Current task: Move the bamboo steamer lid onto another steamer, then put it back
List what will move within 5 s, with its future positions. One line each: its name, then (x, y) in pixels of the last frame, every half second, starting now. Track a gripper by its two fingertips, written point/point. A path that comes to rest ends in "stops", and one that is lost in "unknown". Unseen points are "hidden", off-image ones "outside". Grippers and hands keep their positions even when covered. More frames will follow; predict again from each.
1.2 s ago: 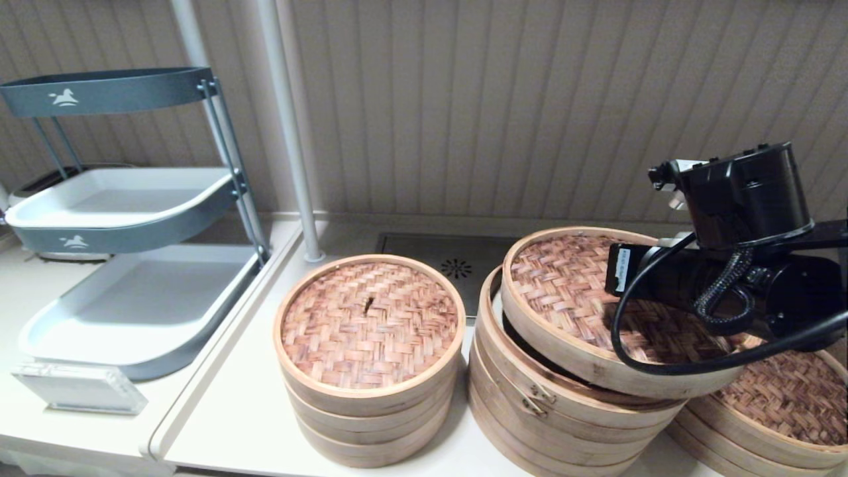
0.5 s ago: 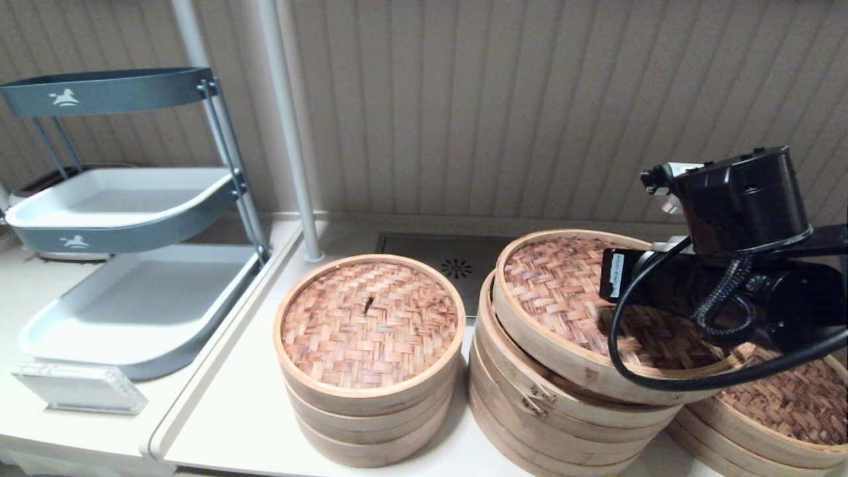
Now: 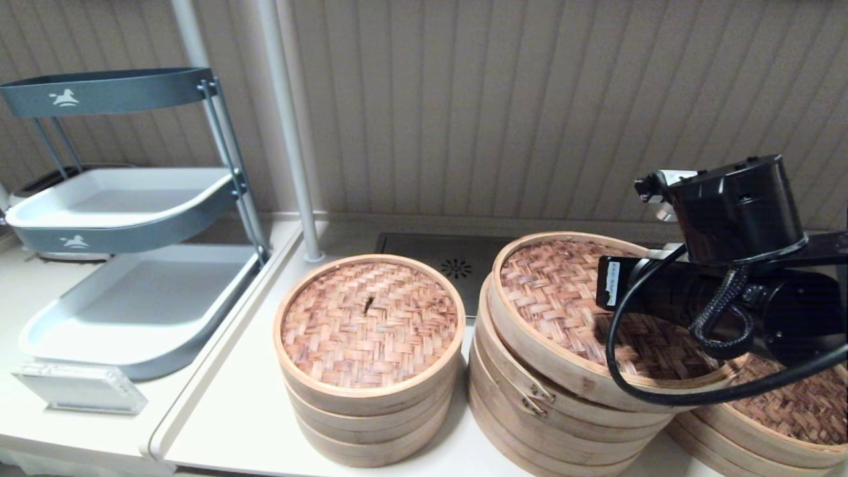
robot's right gripper: (606, 271)/(609, 272) (604, 277)/(607, 278) (597, 266)/(601, 266) (595, 268)/(598, 268) (593, 274)/(596, 274) (596, 277)/(600, 277) (577, 272)/(629, 273) (636, 234)/(690, 237) outside outside outside

